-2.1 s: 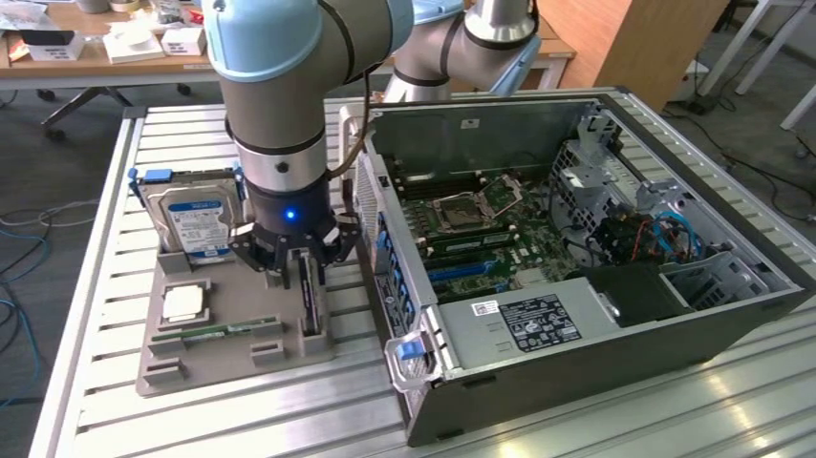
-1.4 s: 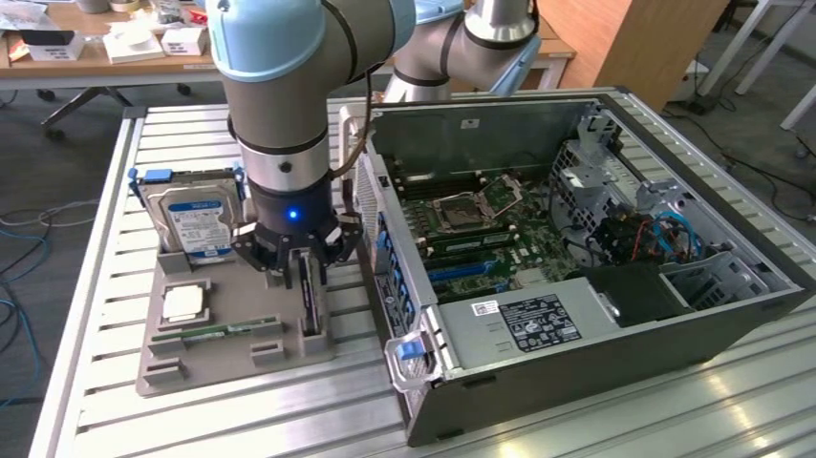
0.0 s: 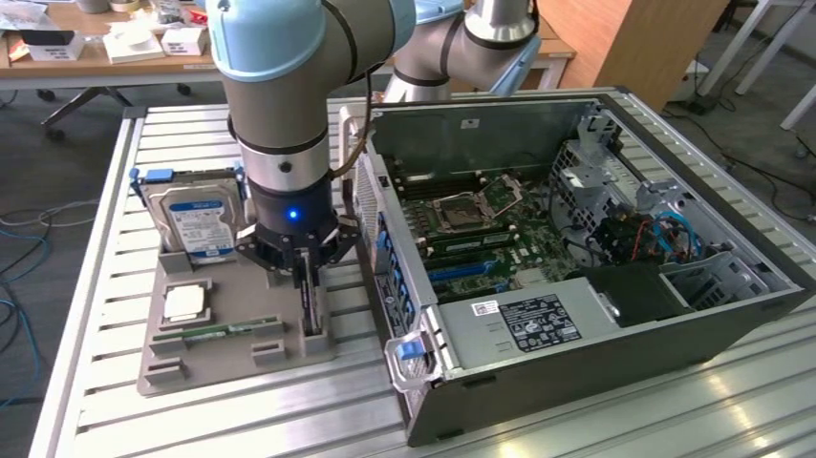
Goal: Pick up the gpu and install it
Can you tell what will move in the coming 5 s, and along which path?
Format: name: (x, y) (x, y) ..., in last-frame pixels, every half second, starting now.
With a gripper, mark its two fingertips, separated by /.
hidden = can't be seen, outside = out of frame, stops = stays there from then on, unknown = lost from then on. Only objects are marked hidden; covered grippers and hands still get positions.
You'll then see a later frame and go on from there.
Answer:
graphics card: (307, 285) (307, 285) (307, 285) (307, 285) (307, 285) (307, 283) (307, 281) (306, 277) (305, 270) (304, 262) (303, 254)
black two-finger gripper: (298, 286)/(316, 284) (298, 286)/(316, 284) (298, 286)/(316, 284) (298, 286)/(316, 284) (298, 286)/(316, 284) (298, 284)/(316, 282) (297, 281)/(316, 278) (296, 277)/(315, 274) (295, 269)/(314, 267) (294, 261)/(314, 259) (293, 253)/(313, 250)

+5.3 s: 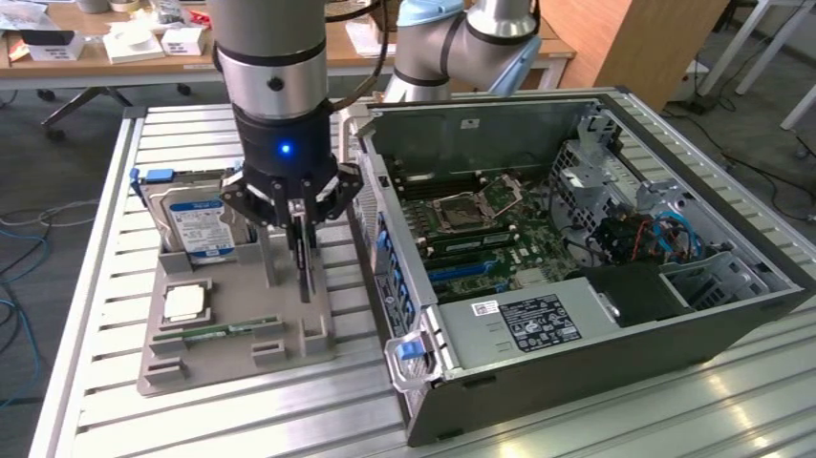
graphics card: (302, 249) (301, 236) (299, 222) (298, 209) (296, 194) (294, 181) (294, 174) (294, 171) (295, 169) (296, 168) (306, 166)
black two-finger gripper: (292, 248)/(312, 246) (290, 234)/(311, 232) (288, 220)/(310, 218) (286, 207)/(309, 204) (285, 193)/(308, 190) (283, 179)/(307, 177) (282, 172)/(306, 170) (282, 169)/(307, 166) (283, 168)/(308, 165) (284, 167)/(309, 164) (295, 166)/(319, 163)

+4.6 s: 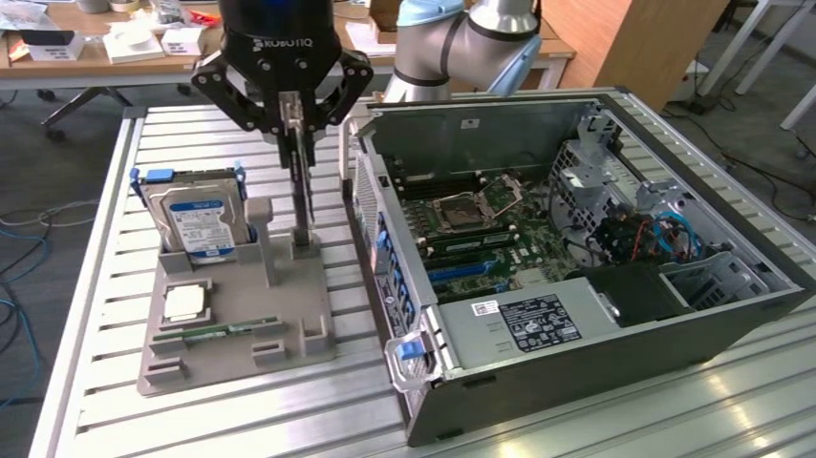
graphics card: (297, 168) (309, 166) (325, 163) (343, 161) (362, 159) (383, 158) (404, 155) (426, 152) (447, 150) (468, 149) (485, 146)
black two-finger gripper: (286, 167)/(310, 164) (297, 166)/(322, 163) (313, 164)/(337, 162) (330, 162)/(354, 160) (349, 160)/(372, 157) (369, 158)/(392, 155) (390, 156)/(413, 153) (412, 153)/(434, 151) (433, 151)/(454, 148) (454, 149)/(474, 146) (471, 147)/(491, 145)

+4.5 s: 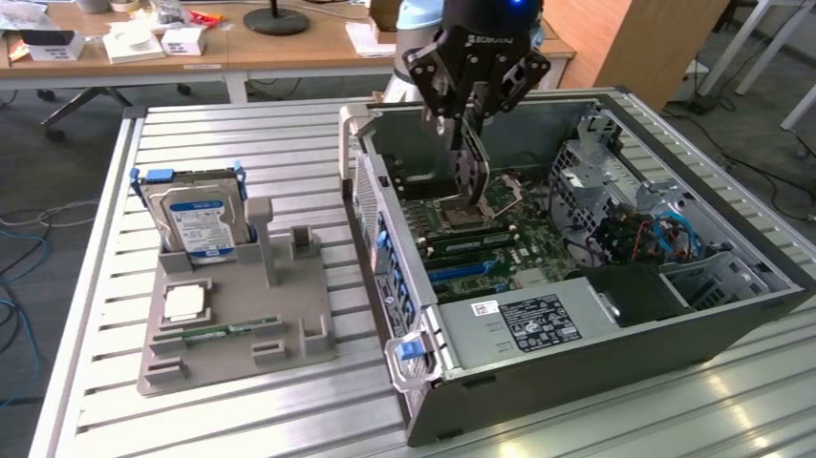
graphics card: (468, 149) (485, 146) (501, 144) (518, 142) (534, 140) (550, 138) (566, 136) (579, 133) (586, 132) stops
black two-finger gripper: (454, 149)/(474, 146) (471, 147)/(491, 145) (488, 146)/(507, 143) (505, 144)/(523, 142) (522, 142)/(539, 140) (539, 140)/(556, 138) (556, 139)/(571, 136) (569, 138)/(583, 135) (576, 137)/(590, 135) stops

